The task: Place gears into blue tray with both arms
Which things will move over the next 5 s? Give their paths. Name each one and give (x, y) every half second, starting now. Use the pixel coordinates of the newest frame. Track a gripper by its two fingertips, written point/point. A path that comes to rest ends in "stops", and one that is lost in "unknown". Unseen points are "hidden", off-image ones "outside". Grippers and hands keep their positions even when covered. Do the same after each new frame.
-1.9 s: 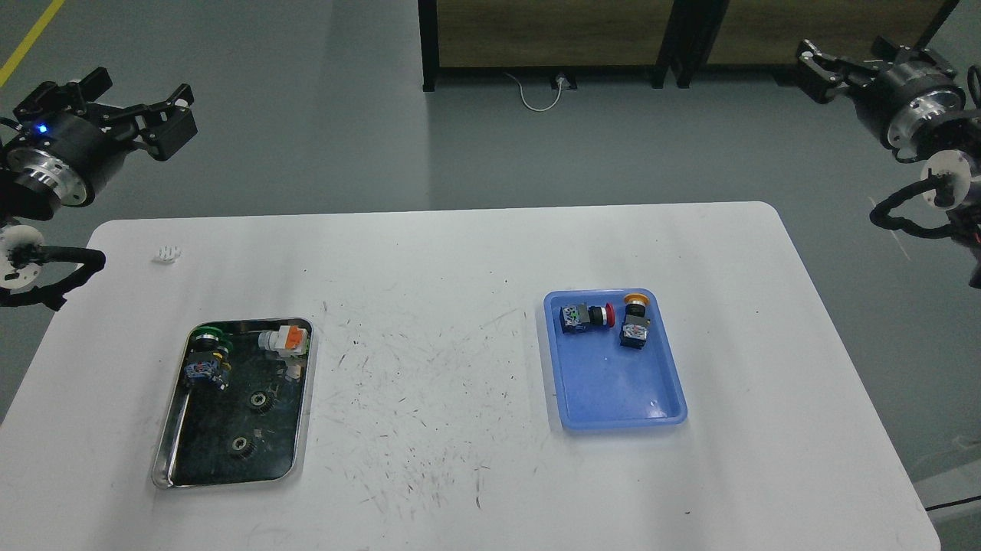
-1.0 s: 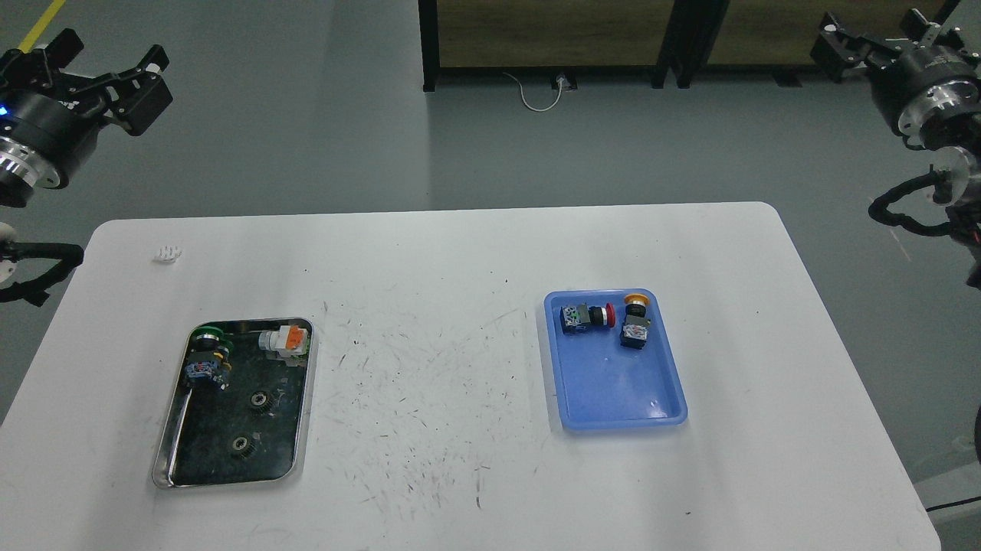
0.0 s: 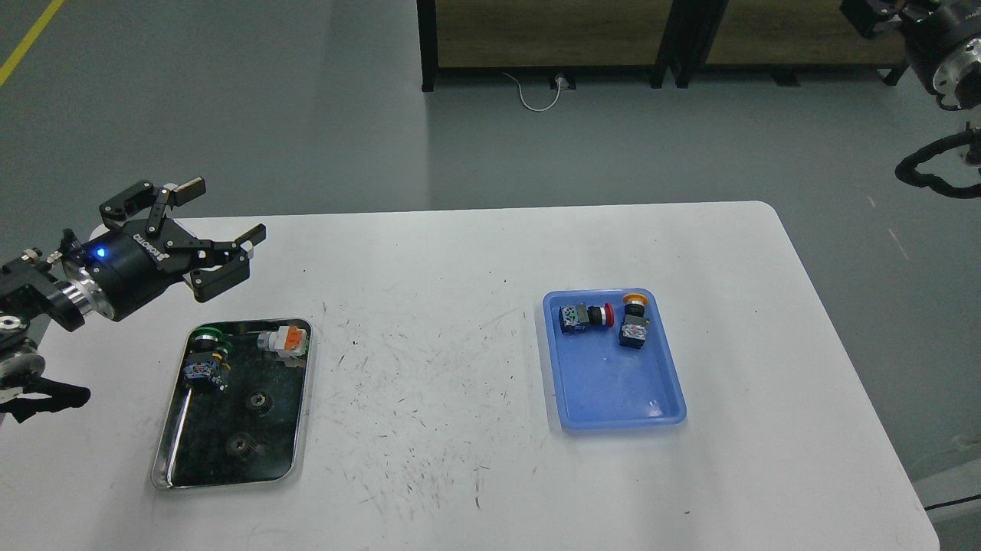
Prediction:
small black gear: (259, 401) (259, 401) (259, 401) (259, 401) (259, 401) (259, 401) (260, 402) (262, 403) (264, 379) (364, 386) (466, 395)
left gripper: (201, 185)/(262, 231) (225, 262)/(279, 308) (249, 340)/(297, 386) (244, 369)/(288, 420) (243, 377)/(285, 416) (250, 383)/(282, 411) (254, 388)/(279, 409) (257, 390)/(276, 409) (259, 366)/(279, 383) (362, 372)/(378, 393) (467, 379)/(479, 403)
right gripper: (938, 0)/(855, 0) (933, 0)/(850, 0) (928, 0)/(845, 0) (914, 0)/(831, 0) (912, 0)/(828, 0) (912, 0)/(828, 0) (910, 0)/(825, 0) (901, 0)/(817, 0) (901, 0)/(817, 0) (891, 0)/(806, 3) (881, 0)/(795, 5)

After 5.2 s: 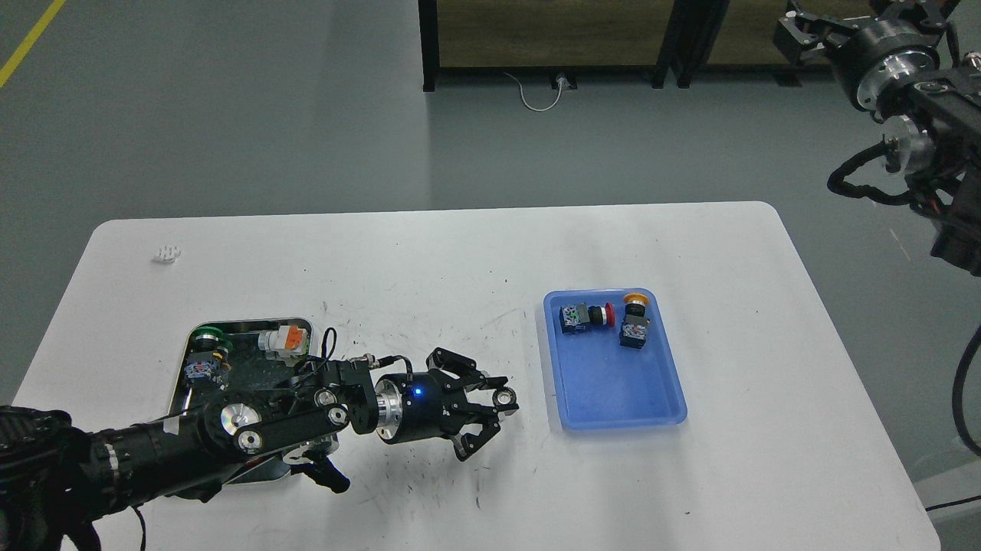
small black gear: (503, 398) (499, 396) (486, 403) hidden hidden (481, 396) hidden (481, 396) stops
left gripper: (504, 381)/(515, 407) (501, 379)/(512, 405) (482, 368)/(501, 402) (407, 294)/(449, 344) (223, 189)/(286, 227) (39, 84)/(122, 109) (0, 61)/(57, 78) (0, 60)/(52, 77) (0, 60)/(52, 77) (0, 58)/(49, 75) (0, 55)/(34, 72)
right gripper: (877, 0)/(791, 6) (871, 2)/(784, 11) (857, 7)/(773, 17) (795, 39)/(719, 56) (648, 132)/(594, 169) (502, 224)/(468, 282) (466, 319)/(447, 386) (479, 351)/(463, 414) (477, 364)/(461, 419) (484, 363)/(469, 409) (481, 372)/(468, 410)

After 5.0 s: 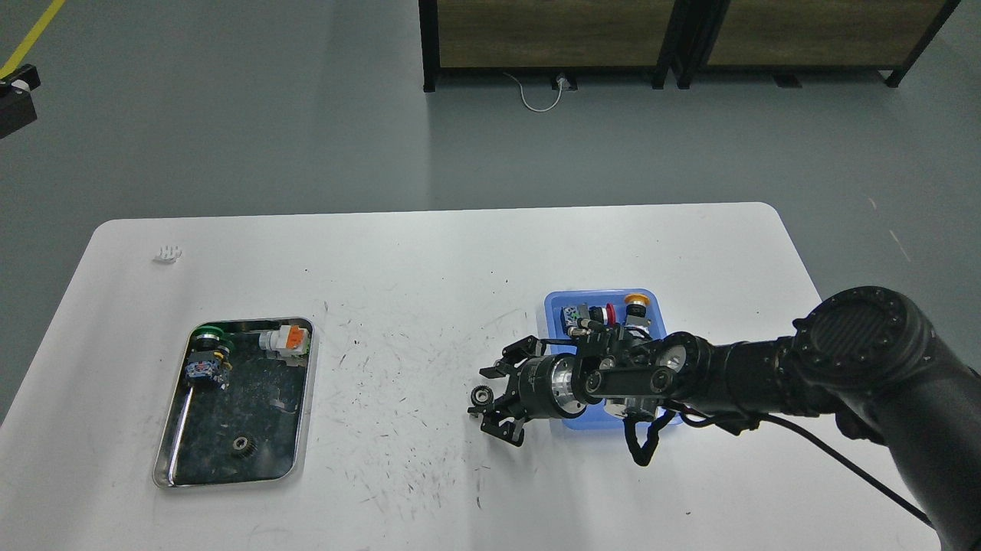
small black gear: (481, 396) (483, 396) (502, 356) (567, 334) (617, 382) (621, 393) stops
left gripper: (0, 55)/(34, 72) (0, 52)/(25, 69) (0, 54)/(26, 72) (0, 62)/(47, 84) (0, 65)/(52, 88) (0, 67)/(60, 92) (68, 132)/(132, 173) (169, 261)/(217, 314) (217, 365)/(256, 417) (224, 395)/(265, 444) (230, 407)/(267, 450)
right gripper: (481, 372)/(468, 410) (478, 380)/(471, 407) (499, 339)/(488, 364) (565, 317)/(553, 340) (615, 360)/(602, 386) (614, 323)/(588, 361) (634, 119)/(583, 143) (697, 2)/(630, 8) (718, 0)/(650, 3) (705, 0)/(636, 9) (698, 0)/(629, 10)

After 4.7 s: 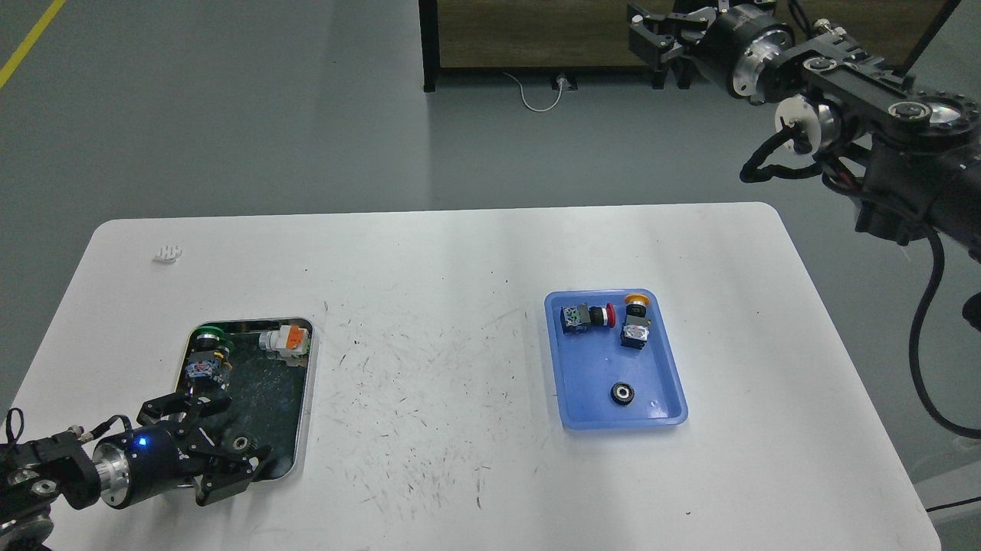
small black gear: (241, 445) (240, 444) (239, 443) (238, 441) (245, 394) (334, 384) (449, 402) (491, 405) (483, 403) stops
left gripper: (228, 403)/(270, 450) (232, 410)/(265, 449) (236, 418)/(260, 449) (239, 424)/(255, 447) (246, 378)/(261, 400) (338, 367)/(349, 392) (455, 384)/(464, 411) (497, 387)/(505, 414) (489, 381)/(500, 410) (480, 320)/(509, 370) (236, 204)/(285, 246)
right gripper: (699, 0)/(630, 11) (698, 0)/(629, 10) (697, 0)/(628, 10) (696, 0)/(625, 9) (698, 0)/(629, 7) (707, 0)/(637, 5) (716, 0)/(647, 14) (714, 4)/(647, 27) (707, 9)/(641, 38) (704, 8)/(635, 40) (557, 129)/(509, 176)

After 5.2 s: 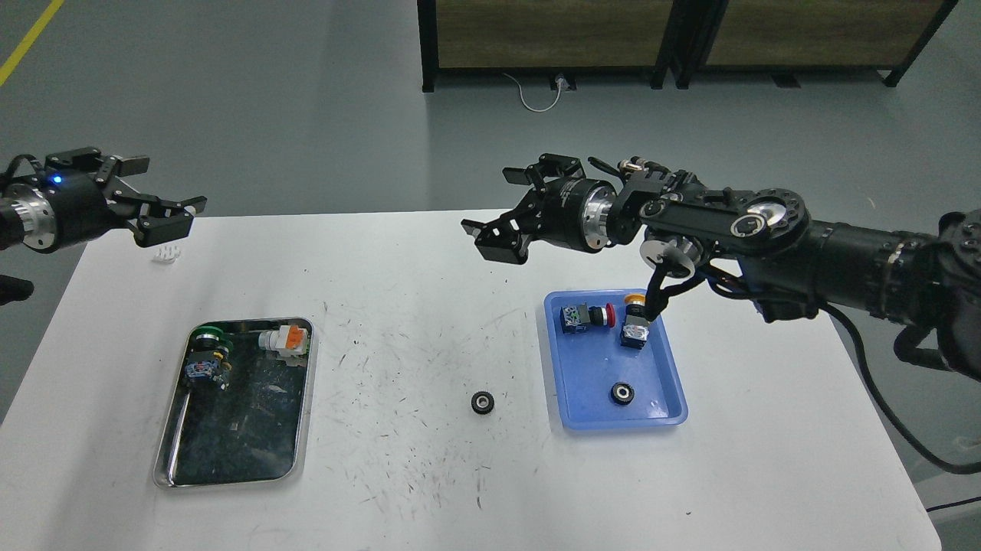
small black gear: (483, 403) (483, 403) (483, 403) (483, 403) (483, 403) (483, 403) (483, 403) (480, 398) (502, 335) (597, 338) (607, 361)
left gripper: (147, 162)/(204, 202) (55, 133)/(126, 171) (45, 129)/(118, 167) (44, 129)/(118, 167) (41, 127)/(114, 165) (37, 126)/(112, 164) stops
right gripper: (504, 173)/(463, 225) (454, 307)/(431, 370) (480, 365)/(466, 427) (490, 369)/(475, 422) (477, 375)/(464, 421) (471, 378)/(459, 419) (473, 381)/(464, 414) (474, 382)/(467, 409) (499, 318)/(490, 341) (592, 321)/(582, 343) (607, 342)/(594, 364)

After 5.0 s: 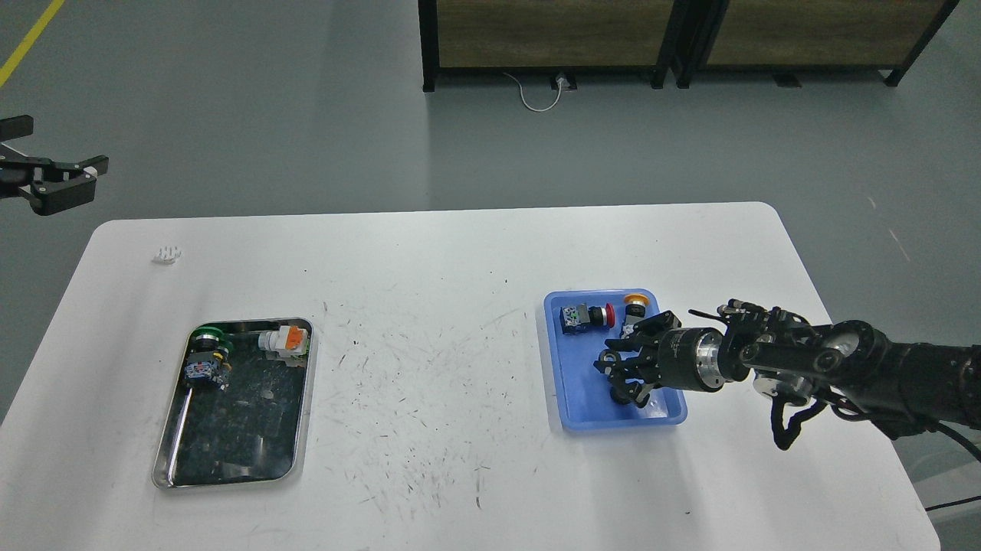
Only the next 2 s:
left gripper: (32, 122)/(107, 162) (28, 122)/(103, 162) (11, 96)/(93, 133) (41, 57)/(127, 83) (74, 41)/(158, 55)
right gripper: (607, 343)/(595, 364) (575, 289)/(546, 329) (646, 103)/(594, 135) (791, 0)/(731, 11) (907, 0)/(835, 0)

